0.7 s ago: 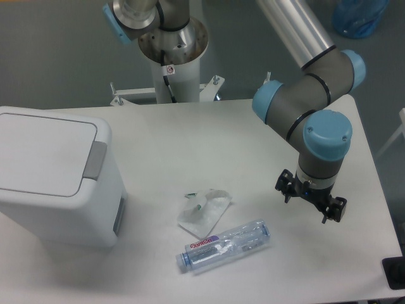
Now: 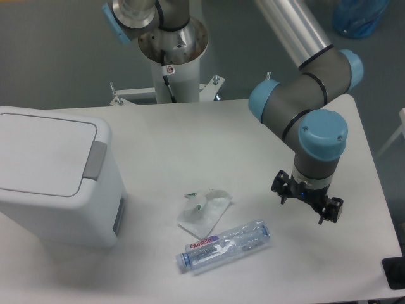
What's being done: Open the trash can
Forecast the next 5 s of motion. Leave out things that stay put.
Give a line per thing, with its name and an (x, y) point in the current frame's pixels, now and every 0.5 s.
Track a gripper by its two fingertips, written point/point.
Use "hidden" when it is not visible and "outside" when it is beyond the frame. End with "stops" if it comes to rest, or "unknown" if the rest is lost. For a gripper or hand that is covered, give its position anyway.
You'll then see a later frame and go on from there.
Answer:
gripper: (321, 219)/(286, 201) (302, 224)/(266, 208) (254, 219)/(214, 206) (203, 205)/(161, 190) (164, 191)/(119, 177) (142, 183)/(95, 170) (142, 178)/(96, 165) (143, 178)/(98, 165) (145, 178)/(99, 166) (161, 180)/(114, 169) (223, 212)/(178, 203)

